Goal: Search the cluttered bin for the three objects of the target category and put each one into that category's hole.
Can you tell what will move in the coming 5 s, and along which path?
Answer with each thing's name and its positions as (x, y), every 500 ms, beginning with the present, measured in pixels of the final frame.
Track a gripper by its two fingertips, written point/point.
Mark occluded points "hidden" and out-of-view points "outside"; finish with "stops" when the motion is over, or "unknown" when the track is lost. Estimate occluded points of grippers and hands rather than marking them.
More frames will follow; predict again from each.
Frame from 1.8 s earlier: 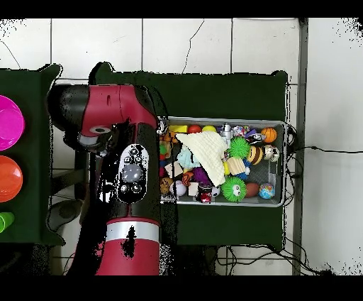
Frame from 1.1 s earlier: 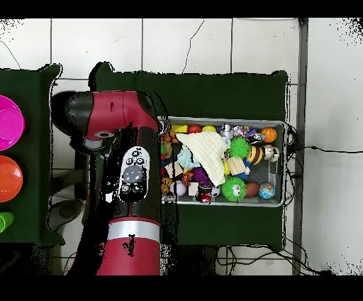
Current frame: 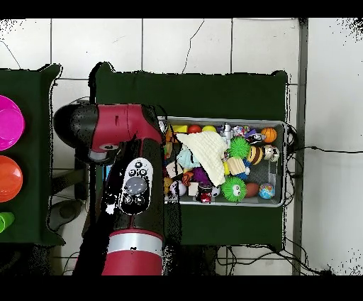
gripper: (122, 158)/(127, 158) (123, 148)/(129, 148) (124, 142)/(130, 143) (126, 148)/(132, 148) (127, 149)/(133, 149) (129, 147)/(134, 147) (129, 147)/(134, 147) (129, 147)/(134, 147) (129, 147)/(134, 147) (129, 147)/(140, 147) (129, 147)/(140, 148)

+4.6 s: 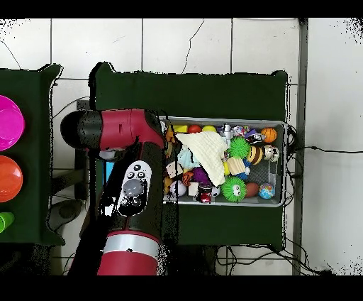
gripper: (129, 147)/(140, 148) (129, 147)/(140, 148) (129, 147)/(140, 148) (133, 146)/(145, 147) (149, 131)/(163, 132) (187, 123)/(201, 126) (220, 125)/(234, 128) (230, 121)/(244, 124) (209, 107)/(222, 109) (192, 118)/(204, 119) (186, 129)/(198, 128)

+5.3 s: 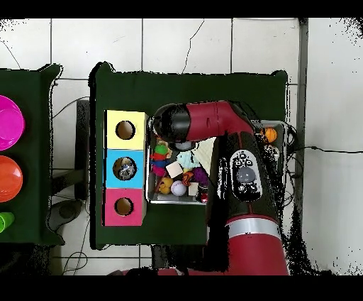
cream quilted cloth: (206, 154) (206, 154) (206, 154) (206, 154) (207, 154) (207, 155) (219, 161) (254, 165) (250, 161) stops
light blue cloth: (192, 157) (192, 157) (192, 157) (192, 157) (192, 157) (192, 157) (197, 151) hidden hidden hidden hidden
gripper: (188, 135)/(199, 134) (192, 141)/(203, 140) (196, 144)/(207, 143) (196, 147)/(207, 146) (200, 148)/(200, 148) (201, 148)/(201, 148) (223, 145)/(223, 145) (259, 143)/(259, 143) (257, 137)/(257, 137) stops

